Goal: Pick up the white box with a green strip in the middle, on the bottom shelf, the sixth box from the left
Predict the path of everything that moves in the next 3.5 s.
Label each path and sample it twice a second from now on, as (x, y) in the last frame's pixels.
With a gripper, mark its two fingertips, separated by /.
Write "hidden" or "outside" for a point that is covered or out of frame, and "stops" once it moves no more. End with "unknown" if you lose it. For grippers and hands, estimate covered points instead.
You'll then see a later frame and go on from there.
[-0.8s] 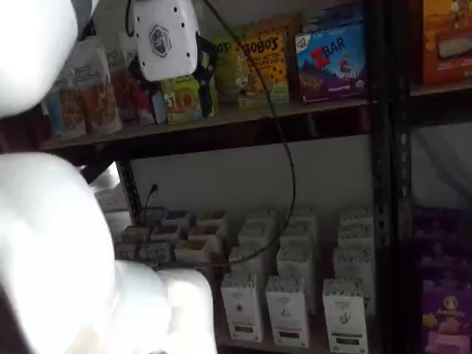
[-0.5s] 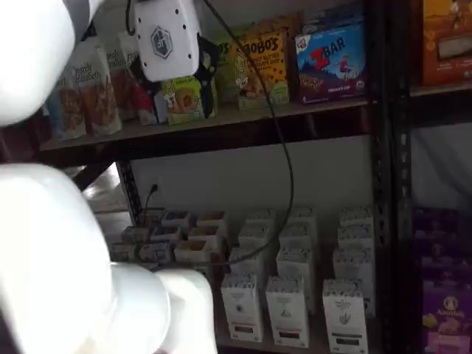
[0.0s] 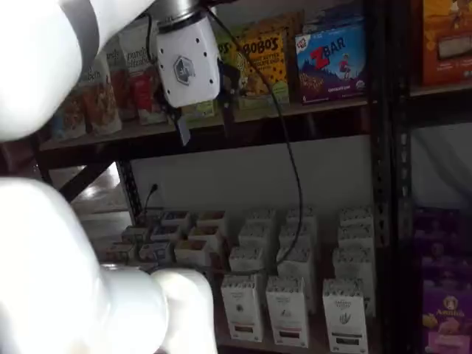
gripper: (187, 138)/(228, 131) (214, 183)/(253, 178) (228, 206)/(265, 204) (245, 234)/(281, 229) (256, 268)/(290, 264) (260, 295)/(294, 295) (265, 304)/(298, 305) (271, 305)/(302, 306)

